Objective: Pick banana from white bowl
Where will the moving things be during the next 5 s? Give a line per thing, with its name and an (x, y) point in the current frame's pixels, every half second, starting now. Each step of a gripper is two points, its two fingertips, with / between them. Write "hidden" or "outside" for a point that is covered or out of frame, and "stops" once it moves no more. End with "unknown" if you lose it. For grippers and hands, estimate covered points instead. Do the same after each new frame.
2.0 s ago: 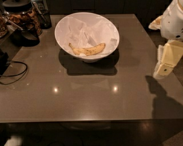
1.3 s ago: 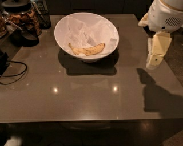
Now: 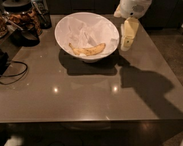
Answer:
robot gripper: (124, 49)/(115, 15) (120, 48)/(112, 15) (115, 46)/(107, 15) (111, 45)/(103, 18) (108, 45)/(101, 23) (106, 46)/(100, 27) (104, 48)/(98, 30) (102, 50)/(97, 33) (101, 52)/(95, 34) (101, 54)/(96, 38) (101, 54)/(95, 40)

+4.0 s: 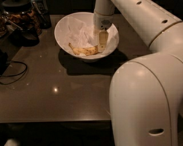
spotted yellow banana: (88, 50) (88, 50) (88, 50) (88, 50) (88, 50) (88, 50) (88, 50) (88, 50) (89, 50) (89, 49) (89, 47)
robot gripper: (101, 52)/(95, 34) (101, 54)/(96, 38) (101, 54)/(95, 40) (100, 53)/(95, 41) (99, 52)/(95, 43) (99, 53)/(94, 43) (99, 53)/(95, 44) (99, 53)/(95, 46) (99, 52)/(96, 45) (100, 51)/(97, 43) (101, 49)/(97, 39)

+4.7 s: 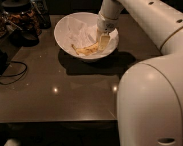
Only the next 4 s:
spotted yellow banana: (89, 49) (89, 46) (89, 42) (88, 40) (89, 39) (91, 40) (92, 44) (94, 47) (95, 55)
robot gripper: (100, 51)/(97, 42) (101, 47)/(98, 38) (101, 44)/(98, 33) (101, 41)/(98, 30) (102, 41)/(99, 29) (105, 44)/(102, 31) (105, 49)/(102, 35) (108, 52)/(105, 37) (109, 62)/(106, 44)

